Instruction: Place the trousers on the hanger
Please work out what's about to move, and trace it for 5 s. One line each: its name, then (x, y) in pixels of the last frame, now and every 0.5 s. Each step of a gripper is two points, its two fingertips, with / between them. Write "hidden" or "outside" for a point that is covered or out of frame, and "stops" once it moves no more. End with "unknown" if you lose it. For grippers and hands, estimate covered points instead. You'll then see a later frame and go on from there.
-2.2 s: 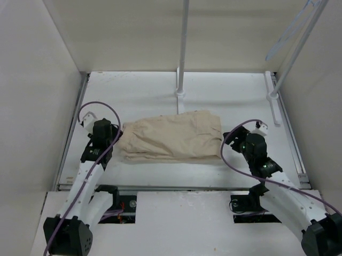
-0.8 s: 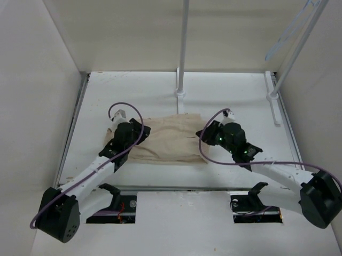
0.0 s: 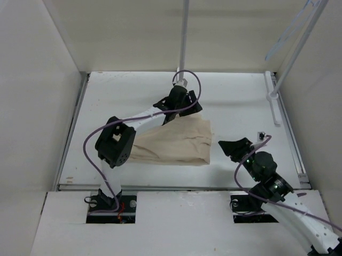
robot's left gripper: (193, 111)/(201, 109) (197, 115)/(206, 116) (202, 122)/(203, 122) (196, 118)/(200, 119) (188, 103)/(197, 104) (174, 134)/(180, 132) (196, 132)/(202, 131) (183, 145)/(189, 144) (183, 136)/(188, 135) (184, 145)/(190, 145) (186, 151)/(191, 152)
robot's right gripper: (219, 142)/(223, 144) (206, 158)/(215, 161) (203, 157)/(205, 158) (199, 162)/(206, 163) (209, 143)/(210, 143) (207, 149)/(208, 150) (216, 134)/(218, 135) (208, 137)/(217, 142) (210, 126)/(213, 127) (266, 53)/(267, 54) (294, 29)/(301, 35)

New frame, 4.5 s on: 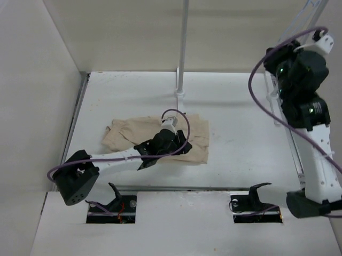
light blue wire hanger: (293, 29) (293, 29) (293, 29) (293, 28) (292, 27) (288, 27) (279, 32) (270, 36) (265, 63) (235, 113) (225, 134)
robot's left gripper: (185, 146)/(190, 146) (186, 151)/(191, 152) (186, 153)/(192, 153) (188, 152)/(194, 153) (191, 156)/(197, 157) (191, 156)/(197, 157) (188, 147)/(194, 147) (188, 146)/(194, 147) (191, 141)/(197, 142) (197, 139)/(203, 140) (199, 129)/(206, 129)
robot's right gripper: (270, 49)/(272, 50) (294, 29)/(301, 36) (290, 25)/(300, 33) (285, 24)/(291, 29) (292, 19)/(293, 20) (289, 13)/(289, 13) (270, 33)/(270, 33) (273, 20)/(274, 20) (267, 63)/(267, 63) (236, 112)/(236, 113) (225, 132)/(225, 132)

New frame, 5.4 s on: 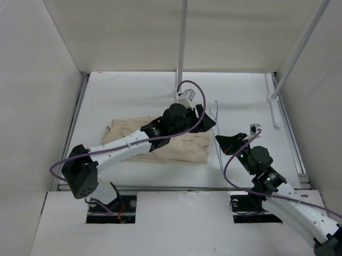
light blue wire hanger: (218, 138) (212, 136) (209, 137) (211, 139) (213, 142) (213, 143) (214, 143) (222, 136) (225, 136) stops
robot's left gripper: (207, 123)/(214, 123) (207, 125)/(214, 124) (204, 119)/(211, 120) (209, 113)/(211, 114) (211, 116)/(211, 116) (211, 116)/(211, 116) (209, 117)/(210, 117) (191, 110)/(202, 111) (185, 141)/(197, 145) (182, 150)/(194, 155) (187, 154)/(198, 163)
robot's right gripper: (216, 136)/(217, 136) (210, 136)/(210, 136) (209, 136)/(209, 136) (207, 136)/(207, 136) (206, 136)/(209, 136) (209, 130)/(216, 130) (210, 129)/(210, 129) (218, 125)/(218, 125) (225, 127)/(225, 127) (226, 128)/(226, 128) (227, 129)/(227, 129)

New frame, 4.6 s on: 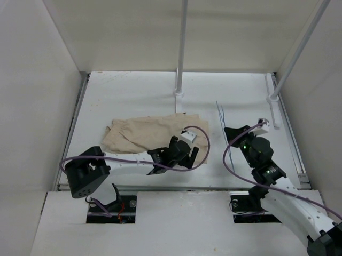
beige trousers: (157, 140) (157, 139) (159, 140) (160, 142) (160, 145) (161, 145) (163, 146) stops
light blue wire hanger: (226, 136) (227, 136) (220, 142) (214, 141) (211, 141) (208, 141) (207, 141) (208, 140) (209, 139) stops
robot's left gripper: (181, 152)/(193, 159) (188, 153)/(198, 162) (193, 154)/(194, 154) (195, 149)/(196, 149) (201, 148)/(202, 149) (189, 151)/(197, 156) (196, 145)/(200, 146) (202, 145)/(205, 145) (207, 142)/(208, 142) (210, 141)/(211, 142) (212, 144)/(212, 144)
robot's right gripper: (226, 128)/(226, 128) (227, 128)/(228, 129) (220, 132)/(221, 133) (215, 131)/(215, 132) (211, 131)/(211, 131) (203, 136)/(203, 136) (202, 134)/(202, 135) (204, 131)/(204, 131) (205, 130)/(205, 131) (207, 129)/(208, 130) (211, 129)/(213, 132)

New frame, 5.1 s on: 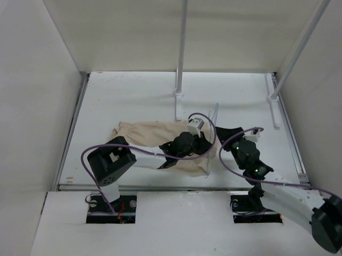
beige trousers: (164, 146) (164, 146) (164, 146) (164, 146) (164, 145) (180, 139) (188, 139) (187, 140) (186, 142) stops
light blue wire hanger: (212, 139) (211, 139) (208, 137) (206, 137) (204, 135) (200, 134) (193, 134) stops
robot's left gripper: (211, 144)/(211, 144) (210, 143)/(210, 143) (207, 142)/(207, 142) (206, 141)/(206, 141) (205, 141)/(205, 141) (199, 138)/(199, 138) (189, 135)/(189, 135) (193, 137)/(193, 137) stops
robot's right gripper: (216, 127)/(218, 132) (223, 145)/(228, 150) (207, 148)/(214, 152) (206, 149)/(215, 154) (207, 149)/(208, 149) (224, 131)/(225, 131) (237, 132)/(237, 132) (227, 130)/(233, 134) (222, 125)/(229, 130) (204, 127)/(211, 129) (194, 125)/(197, 127)

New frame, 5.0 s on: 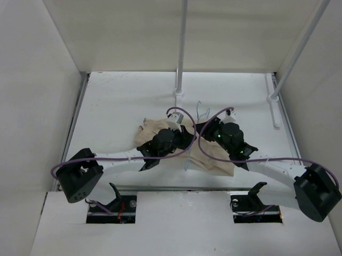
beige trousers: (187, 143) (188, 137) (196, 122) (230, 85) (250, 75) (265, 66) (279, 58) (276, 56) (274, 59) (274, 61) (276, 64)
light blue wire hanger: (195, 135) (198, 127) (213, 106) (248, 58) (270, 40) (288, 30) (303, 24) (301, 23) (298, 26) (297, 28) (301, 29)
robot's left gripper: (195, 137)/(195, 137) (192, 135)/(196, 135) (172, 118)/(177, 118) (171, 125)/(175, 125) (174, 132)/(178, 132) (176, 136)/(181, 136) (176, 138)/(182, 138) (177, 139)/(183, 139) (178, 140)/(184, 140) (175, 140)/(187, 140) (169, 136)/(182, 134)
robot's right gripper: (194, 125)/(197, 127) (196, 120)/(197, 121) (212, 100)/(212, 100) (252, 47)/(252, 47) (275, 24)/(275, 25) (300, 13)/(300, 14) (314, 4)/(314, 5) (312, 5)/(312, 6) (309, 10)/(309, 11) (312, 7)/(310, 22) (311, 29)/(311, 45)

